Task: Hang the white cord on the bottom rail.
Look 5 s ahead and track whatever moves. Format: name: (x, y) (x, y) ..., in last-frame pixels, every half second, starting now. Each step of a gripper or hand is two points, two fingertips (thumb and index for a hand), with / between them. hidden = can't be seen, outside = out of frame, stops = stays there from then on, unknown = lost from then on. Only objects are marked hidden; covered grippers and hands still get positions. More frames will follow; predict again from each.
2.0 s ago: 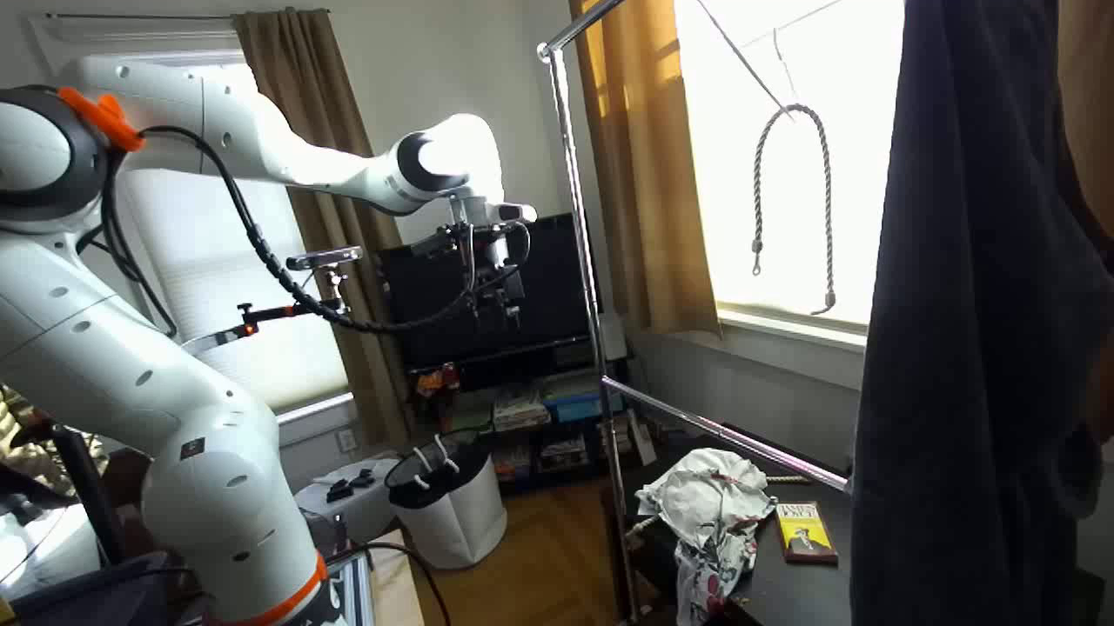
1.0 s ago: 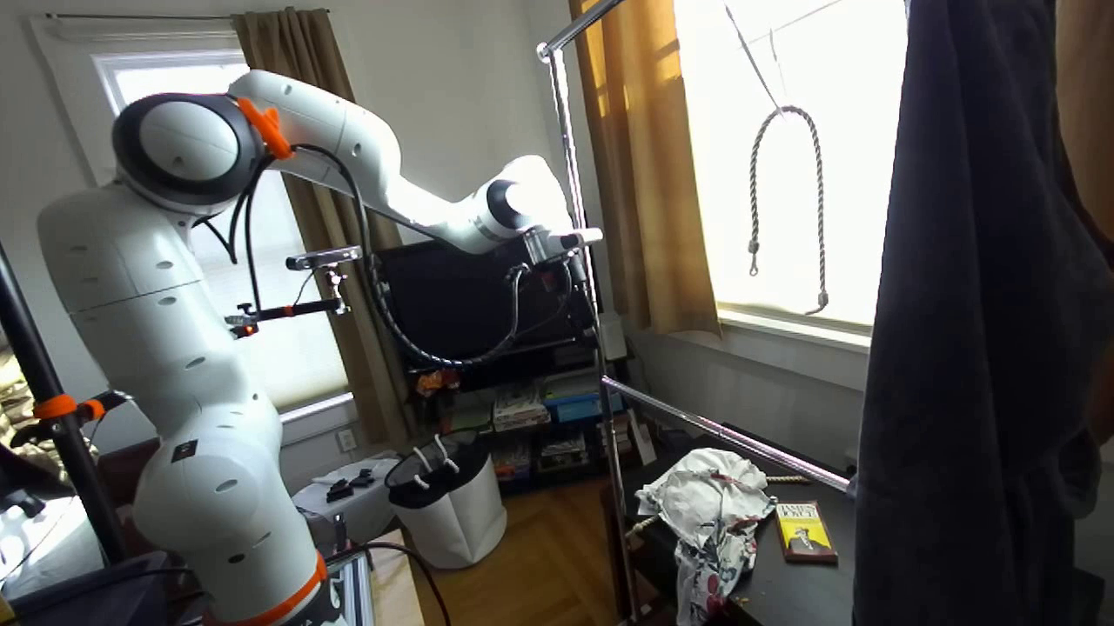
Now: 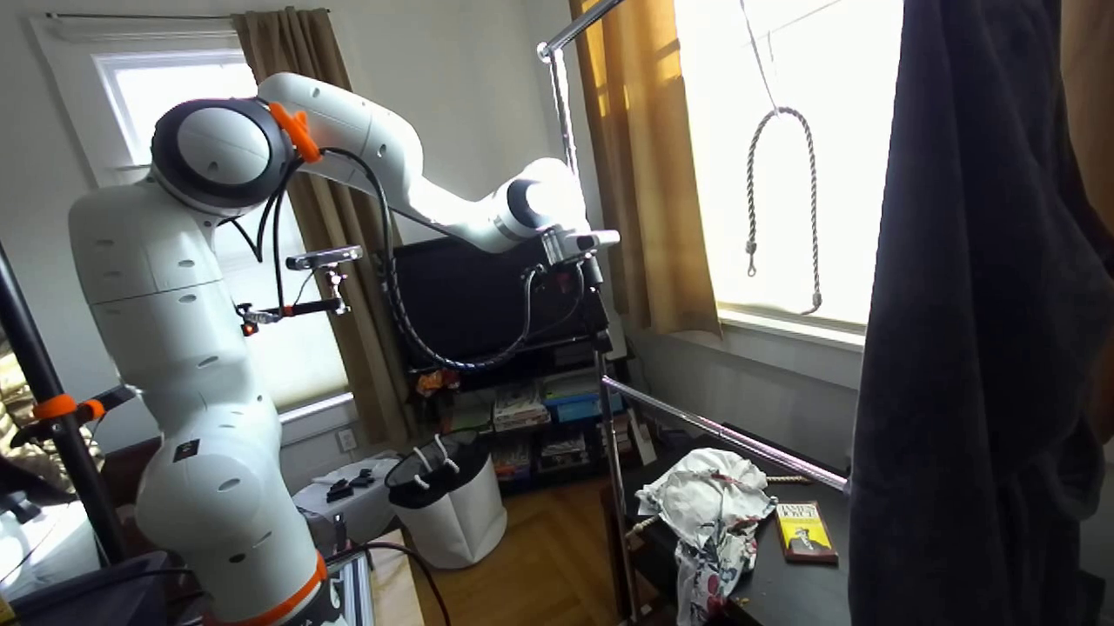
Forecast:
gripper: (610, 352)/(603, 350) (649, 433)/(626, 417) (650, 456)/(627, 435) (666, 490)/(629, 460) (682, 566)/(639, 518) (667, 431)/(629, 395) (622, 289)/(591, 260) (602, 197)/(576, 172) (665, 148)/(630, 138) (710, 88)/(669, 104) (737, 97)/(694, 113)

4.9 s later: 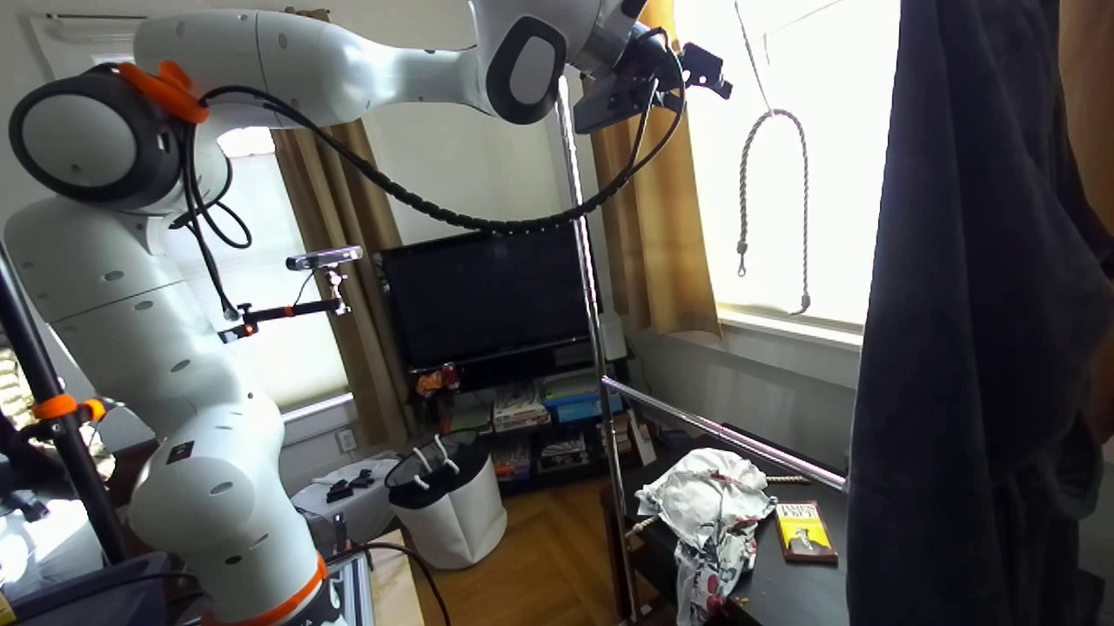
gripper: (731, 94)/(688, 110) (758, 124)/(722, 134) (764, 122)/(736, 129) (760, 121)/(744, 125) (758, 122)/(750, 125) (768, 118)/(735, 127) (774, 114)/(731, 126) (775, 116)/(733, 124) (774, 118)/(733, 124) (801, 93)/(758, 108) (783, 119)/(743, 129)

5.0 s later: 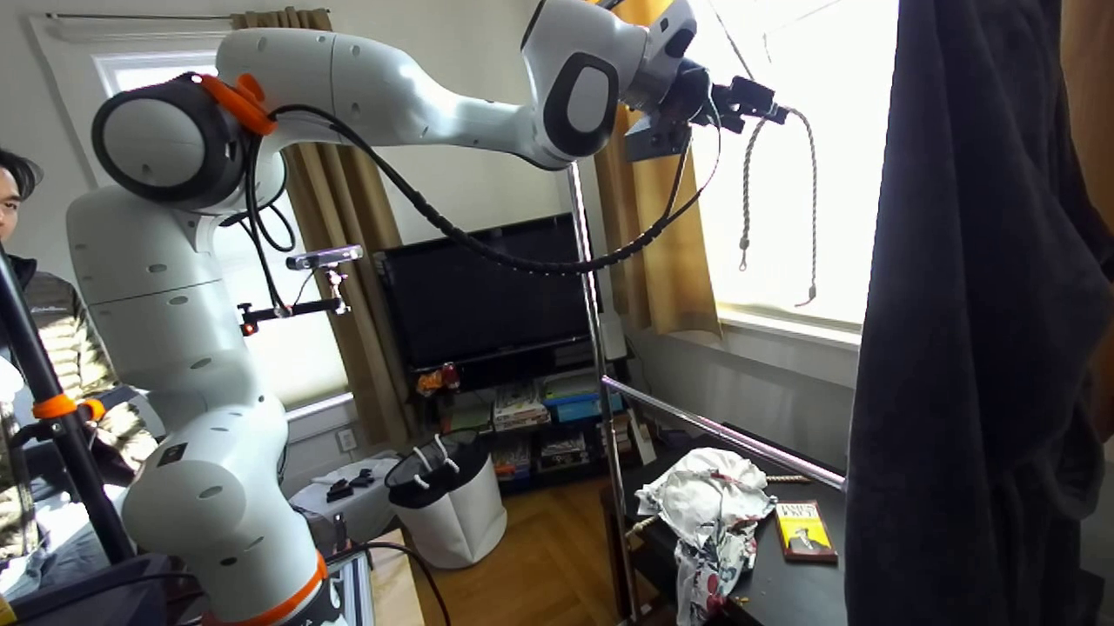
white braided cord: (780, 197) (790, 199) (779, 198) (775, 197) (776, 198) (745, 184) (672, 135) (635, 112) (614, 90) (560, 77) (599, 180)
white plastic hanger: (738, 43) (745, 43) (730, 42) (733, 43) (747, 43) (731, 42) (693, 37) (674, 39) (665, 42) (721, 60) (729, 60)
human hand: outside (30, 417)/(38, 429) (30, 431)/(44, 443) (31, 441)/(51, 451) outside outside outside outside outside outside outside
gripper: (783, 119)/(743, 129) (750, 145)/(711, 143) (767, 125)/(728, 125) (760, 127)/(744, 128) (753, 128)/(747, 128) (726, 116)/(721, 117) (625, 93)/(620, 93) (591, 89)/(587, 89) (553, 18)/(548, 20) outside (582, 133)/(578, 133)

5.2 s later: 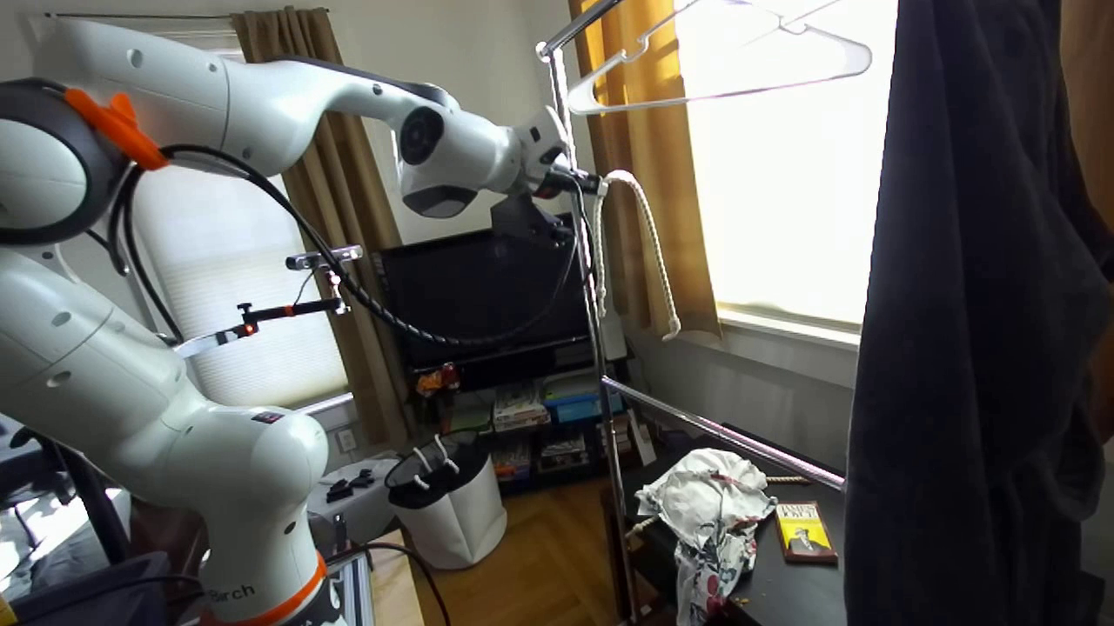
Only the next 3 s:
white braided cord: (634, 243) (637, 261) (641, 279) (645, 297) (659, 329) (652, 370) (641, 396)
gripper: (604, 192)/(599, 191) (604, 204)/(599, 204) (602, 229)/(598, 227) (630, 249)/(626, 248) (644, 286)/(640, 285) (640, 321)/(636, 319) (626, 362)/(620, 358)

